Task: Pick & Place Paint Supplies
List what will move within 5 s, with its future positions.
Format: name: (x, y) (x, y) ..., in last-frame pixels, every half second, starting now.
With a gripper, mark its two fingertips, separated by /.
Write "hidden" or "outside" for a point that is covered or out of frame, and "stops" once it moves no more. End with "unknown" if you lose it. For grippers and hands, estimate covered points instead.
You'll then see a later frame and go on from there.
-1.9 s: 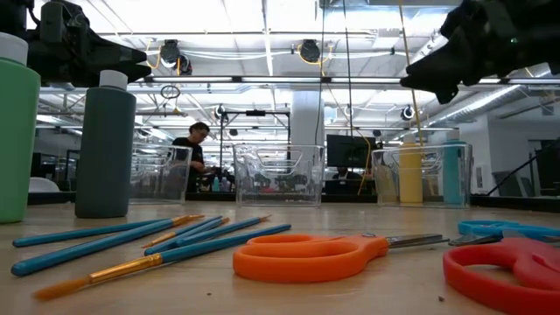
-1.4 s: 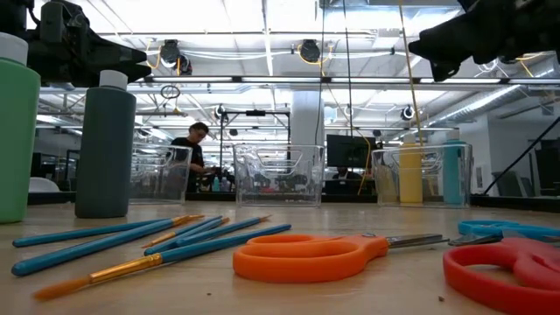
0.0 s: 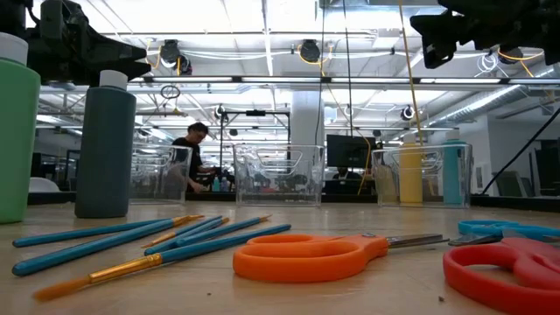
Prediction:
dark gray paint bottle: (106, 147) (106, 147) (106, 147) (106, 147) (125, 136) (210, 103) (262, 141) (273, 153) stops
robot's left gripper: (152, 65)/(147, 51) (152, 62)/(146, 44) (152, 56)/(130, 27) (134, 94)/(112, 75) (138, 91)/(129, 82) (223, 50)/(221, 41) (281, 89)/(281, 84) (291, 92)/(294, 80) (234, 94)/(240, 78) (235, 150)/(243, 138) (260, 190)/(273, 187)
robot's right gripper: (433, 0)/(412, 20) outside/(410, 8) (414, 10)/(399, 24) stops

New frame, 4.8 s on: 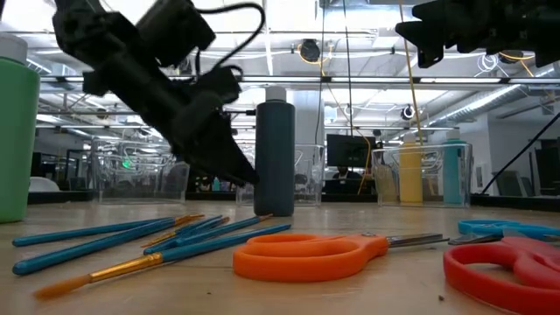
dark gray paint bottle: (275, 154) (275, 154) (274, 154) (273, 154) (285, 144) (317, 116) (322, 106) (320, 109) (318, 109) (324, 107) (362, 103)
robot's left gripper: (247, 185)/(257, 182) (266, 190)/(277, 193) (278, 174)/(289, 170) (280, 171)/(289, 170) (290, 160)/(298, 157) (322, 133)/(331, 130) (326, 125)/(335, 123) (324, 128)/(332, 126) (323, 129)/(331, 127) (321, 130)/(335, 125) (308, 75)/(322, 61)
robot's right gripper: (411, 12)/(398, 26) (411, 14)/(398, 27) (411, 14)/(398, 27) (411, 12)/(398, 26) (411, 14)/(398, 28) (391, 41)/(387, 52) (363, 42)/(359, 60) (339, 51)/(335, 67) (336, 56)/(334, 66) (335, 55)/(334, 60) (368, 52)/(369, 56)

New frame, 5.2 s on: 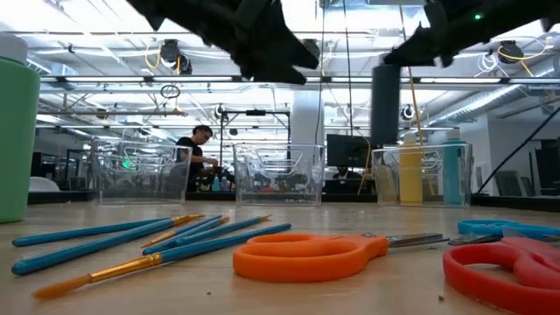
dark gray paint bottle: (385, 101) (411, 128) (437, 156) (428, 161) (410, 160) (398, 164) (392, 164) stops
robot's left gripper: (305, 82)/(316, 67) (297, 100)/(309, 88) (300, 96)/(311, 83) (300, 97)/(311, 83) (300, 97)/(312, 82) (300, 97)/(312, 83) (299, 99)/(311, 83) (285, 108)/(296, 93) (165, 79)/(161, 54) (20, 79)/(17, 60) outside
robot's right gripper: (393, 59)/(395, 61) (426, 88)/(430, 88) (432, 113)/(436, 114) (419, 100)/(423, 101) (404, 115)/(408, 116) (394, 124)/(399, 124) (388, 123)/(394, 124) (388, 113)/(399, 115) (391, 96)/(402, 101) stops

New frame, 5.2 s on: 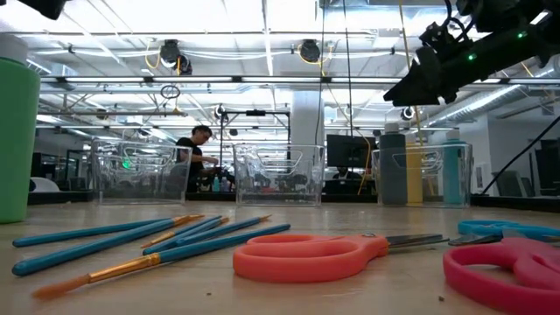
green paint bottle: (10, 132) (13, 134) (25, 134) (133, 136) (207, 143) (218, 153) (232, 154) (232, 154) (232, 154) (255, 141) (285, 125)
robot's left gripper: outside (6, 123)/outside (18, 129)/(15, 130) (152, 134)/(157, 132) (200, 147)/(205, 145) (213, 150)/(219, 145) (218, 113)/(224, 105) (205, 147)/(211, 134) (215, 188)/(222, 188) (232, 188)/(242, 186) (283, 161)/(292, 158)
robot's right gripper: (389, 94)/(397, 99) (389, 94)/(397, 99) (389, 93)/(397, 99) (386, 88)/(394, 95) (386, 88)/(394, 95) (386, 88)/(394, 95) (387, 90)/(395, 97) (386, 85)/(392, 93) (386, 85)/(392, 93) (385, 84)/(392, 92) (382, 52)/(381, 70)

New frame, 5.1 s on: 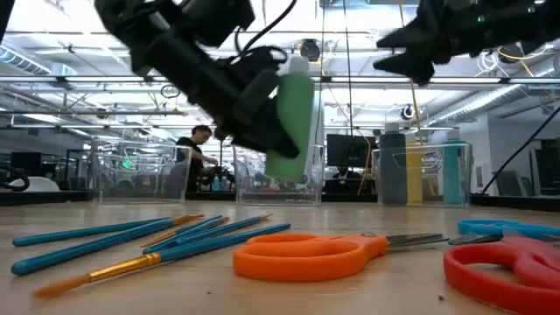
green paint bottle: (291, 122) (298, 112) (298, 112) (310, 102) (345, 84) (397, 81) (422, 116) (439, 145) (445, 161) stops
robot's left gripper: (289, 153)/(298, 150) (295, 145)/(304, 142) (295, 145)/(304, 142) (296, 143)/(308, 139) (291, 114)/(306, 102) (295, 110)/(311, 96) (297, 106)/(314, 91) (297, 106)/(314, 91) (298, 106)/(314, 92) (298, 106)/(314, 92) (297, 111)/(312, 94)
robot's right gripper: (380, 42)/(377, 61) (334, 40)/(331, 57) (314, 50)/(314, 65) (312, 59)/(312, 64) (358, 46)/(359, 49) (420, 28)/(421, 31) (434, 68)/(437, 69) (433, 102)/(437, 103) (437, 116)/(441, 116) (435, 114)/(443, 115) (418, 68)/(425, 73)

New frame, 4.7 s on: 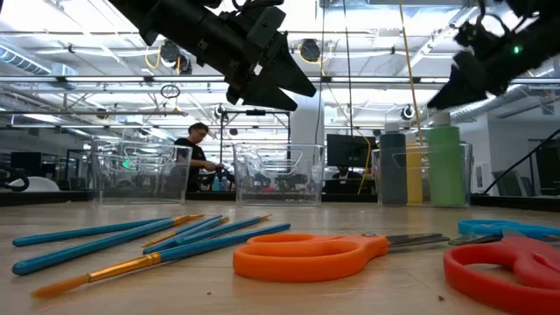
blue-handled paintbrush: (107, 230) (107, 230) (107, 230) (107, 230) (107, 230) (105, 226) (94, 220) (149, 153) (227, 104) (255, 91) (263, 122)
robot's left gripper: (298, 106)/(314, 92) (280, 128)/(288, 105) (193, 179)/(209, 168) (181, 217)/(196, 220) (168, 229)/(179, 236) (170, 233)/(173, 235) (175, 227)/(176, 227) (224, 126)/(224, 126) (268, 65)/(268, 65) (270, 54)/(270, 54) (273, 101)/(273, 101)
robot's right gripper: (431, 99)/(439, 100) (415, 57)/(419, 64) (411, 32)/(414, 41) (411, 30)/(414, 39) (410, 31)/(413, 40) (410, 32)/(413, 40) (408, 35)/(411, 43) (408, 34)/(411, 42) (407, 35)/(410, 43) (404, 37)/(408, 45) (401, 35)/(405, 43)

